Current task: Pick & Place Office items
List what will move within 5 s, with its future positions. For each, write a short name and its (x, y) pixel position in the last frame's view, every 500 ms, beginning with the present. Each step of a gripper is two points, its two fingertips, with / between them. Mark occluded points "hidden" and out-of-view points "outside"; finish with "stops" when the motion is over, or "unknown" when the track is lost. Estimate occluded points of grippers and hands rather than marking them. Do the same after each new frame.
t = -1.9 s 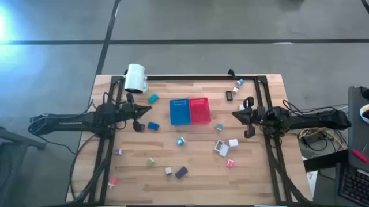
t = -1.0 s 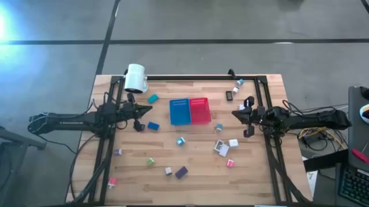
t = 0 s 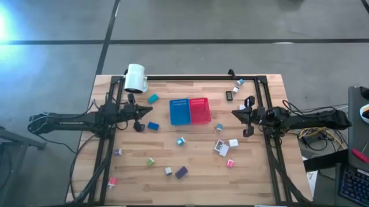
white charger block: (244, 107) hidden (244, 107) hidden hidden (244, 107) (244, 107) (244, 107) (244, 107) (233, 103) (216, 97)
robot's right gripper: (232, 112)/(232, 112) (229, 102)/(229, 102) (232, 96)/(232, 96) (239, 101)/(239, 101) (244, 107)/(246, 103) (242, 113)/(245, 105) (243, 112)/(245, 104) (242, 113)/(244, 105) (241, 114)/(242, 109) (238, 112)/(239, 108) (214, 101)/(214, 96)

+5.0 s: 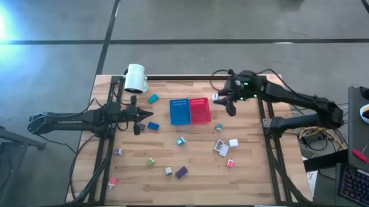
white charger block: (216, 97) (225, 99) (232, 101) (235, 103) (235, 97) (220, 99) (205, 105) hidden hidden hidden (198, 114)
robot's right gripper: (214, 101)/(214, 96) (224, 101)/(225, 95) (230, 106)/(231, 101) (234, 106)/(234, 100) (231, 102)/(233, 97) (218, 101)/(220, 97) (201, 108)/(203, 103) (196, 113)/(198, 108) (196, 116)/(197, 111) (196, 117)/(197, 110) (195, 106)/(196, 99)

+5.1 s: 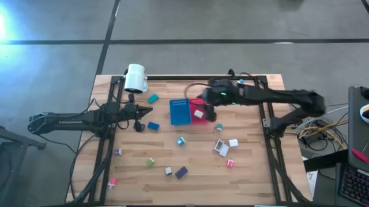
robot's left gripper: (153, 109)/(153, 109) (153, 109)/(153, 109) (152, 108)/(153, 108) (151, 107)/(151, 107) (150, 107)/(151, 107) (151, 109)/(151, 110) (155, 120)/(153, 128) (156, 122)/(153, 130) (156, 125)/(154, 131) (157, 124)/(155, 129) (160, 116)/(159, 122)
robot's right gripper: (197, 105)/(198, 98) (226, 108)/(226, 102) (233, 108)/(233, 107) stops

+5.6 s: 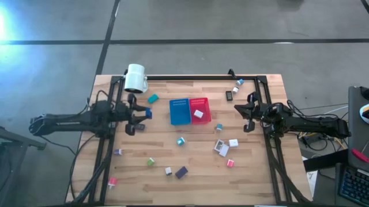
blue rectangular block: (148, 113) (146, 116) (146, 114) (152, 98) hidden hidden hidden hidden hidden (180, 117) (180, 117)
robot's left gripper: (150, 110)/(150, 116) (148, 112)/(148, 118) (147, 110)/(148, 116) (148, 91)/(150, 97) (176, 97)/(177, 103) (184, 109)/(185, 114) (182, 111)/(183, 116) (182, 111)/(183, 119) (181, 106)/(182, 115) (161, 98)/(161, 98) (148, 99)/(148, 99)

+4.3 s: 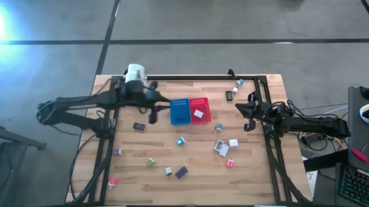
robot's left gripper: (170, 102)/(170, 106) (151, 98)/(151, 98) (147, 101)/(147, 101) (150, 108)/(150, 108) stops
robot's right gripper: (235, 105)/(235, 105) (235, 105)/(235, 105) (235, 102)/(235, 102) (233, 103)/(234, 103) (226, 107)/(226, 107) (217, 118)/(217, 118) (224, 141)/(224, 134) (231, 146)/(231, 135) (234, 149)/(233, 138) (233, 149)/(232, 140) (232, 149)/(231, 143)

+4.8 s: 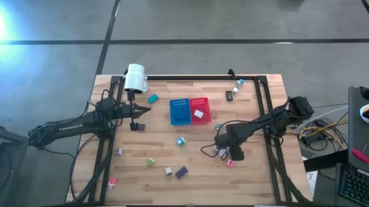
white plug adapter: hidden hidden hidden (231, 105) (237, 107) (238, 108) (232, 108) (211, 107) (197, 107) (197, 108) hidden
robot's right gripper: (234, 150)/(232, 144) (223, 138)/(222, 132) (225, 112)/(225, 105) (227, 110)/(228, 103) (234, 110)/(235, 103) (234, 111)/(235, 105) (234, 110)/(235, 104) (210, 110)/(212, 104) (195, 110)/(197, 104) (196, 111)/(198, 106) (197, 117)/(198, 111)

